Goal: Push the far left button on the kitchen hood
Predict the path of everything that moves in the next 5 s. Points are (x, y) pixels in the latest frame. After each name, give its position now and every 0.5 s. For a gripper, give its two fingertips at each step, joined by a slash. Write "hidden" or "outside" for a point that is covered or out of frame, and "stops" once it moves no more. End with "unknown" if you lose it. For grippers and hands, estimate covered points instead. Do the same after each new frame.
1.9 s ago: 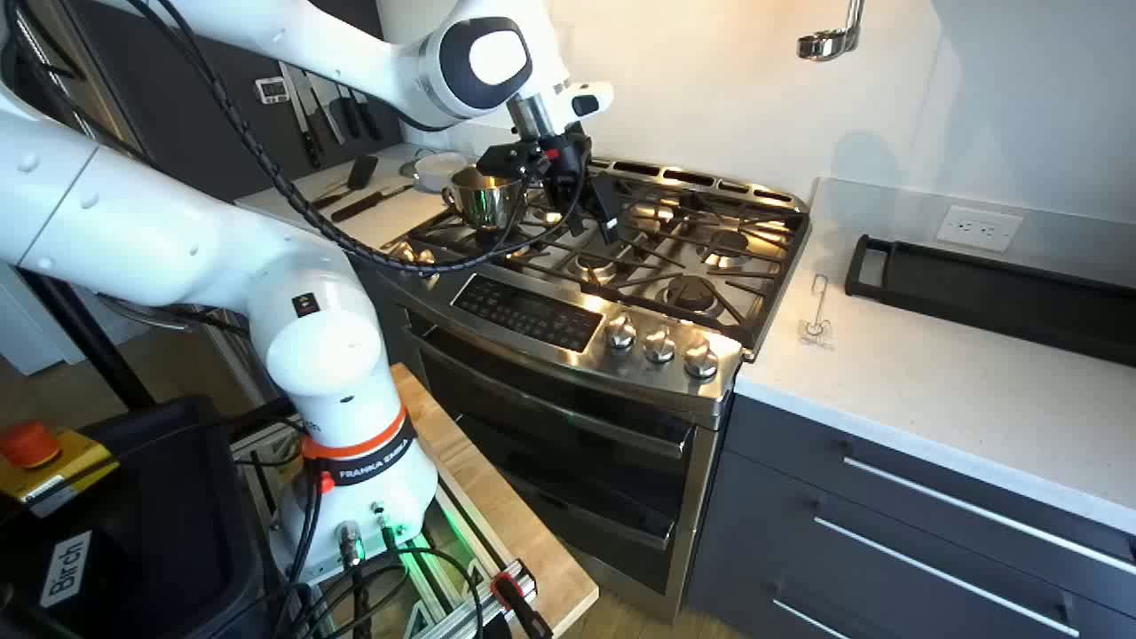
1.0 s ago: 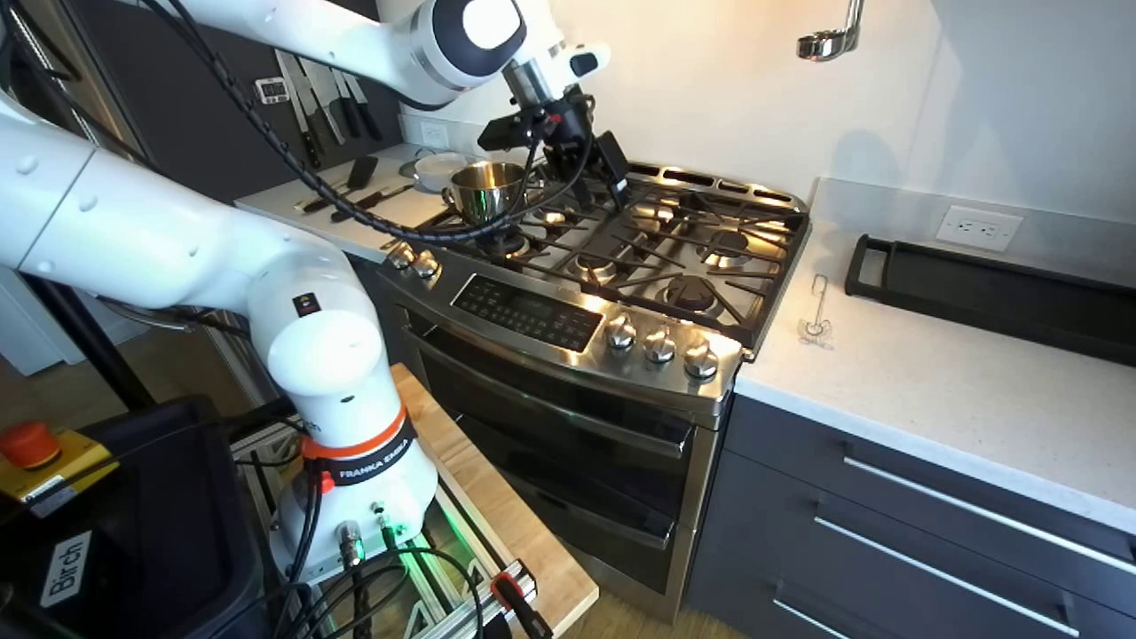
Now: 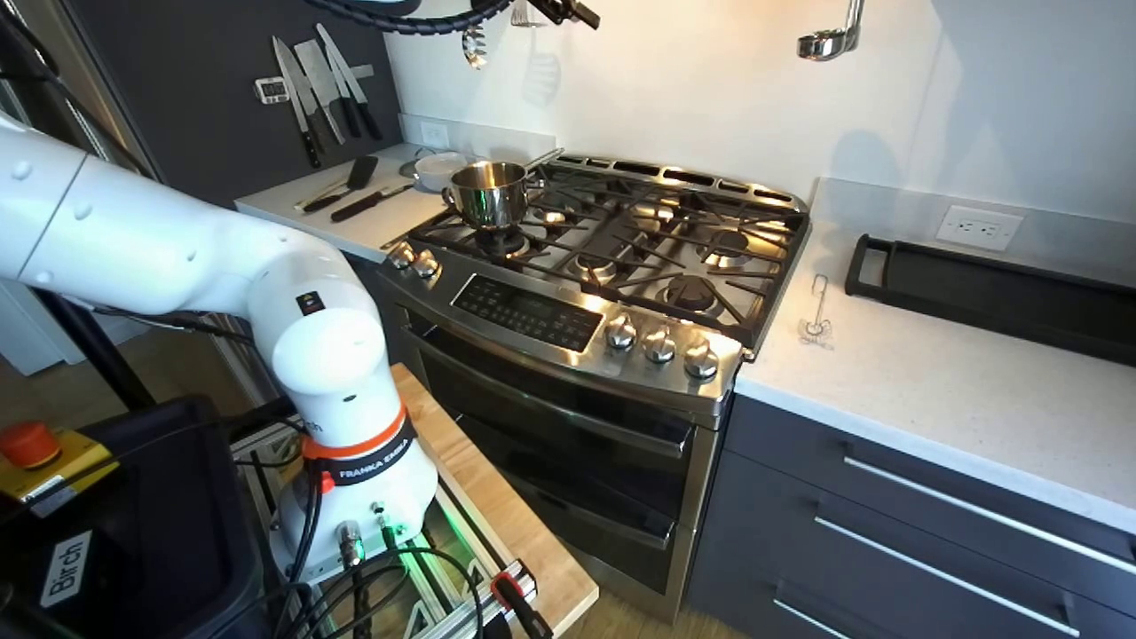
gripper: outside/(601, 21) outside outside outside outside outside outside outside outside outside outside

